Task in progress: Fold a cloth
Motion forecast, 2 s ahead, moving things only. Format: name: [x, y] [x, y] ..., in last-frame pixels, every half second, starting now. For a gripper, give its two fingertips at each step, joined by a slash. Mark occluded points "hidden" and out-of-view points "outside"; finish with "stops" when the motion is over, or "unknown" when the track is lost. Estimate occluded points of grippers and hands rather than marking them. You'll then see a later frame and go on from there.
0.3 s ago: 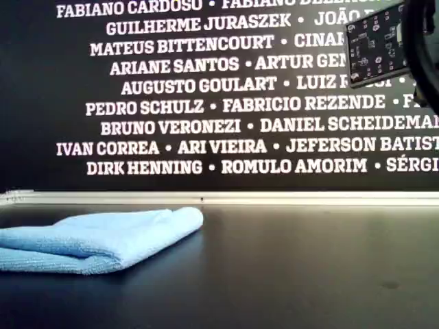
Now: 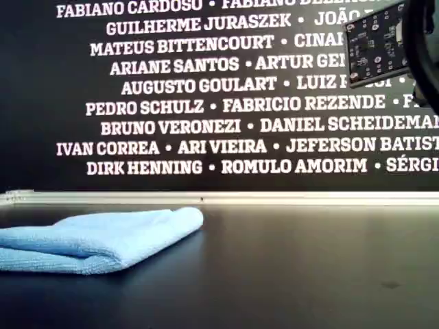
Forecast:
black robot gripper: [416, 102]/[424, 103] [425, 141]/[433, 141] [432, 181]/[437, 182] [432, 199]/[438, 200] [431, 199]/[438, 200]

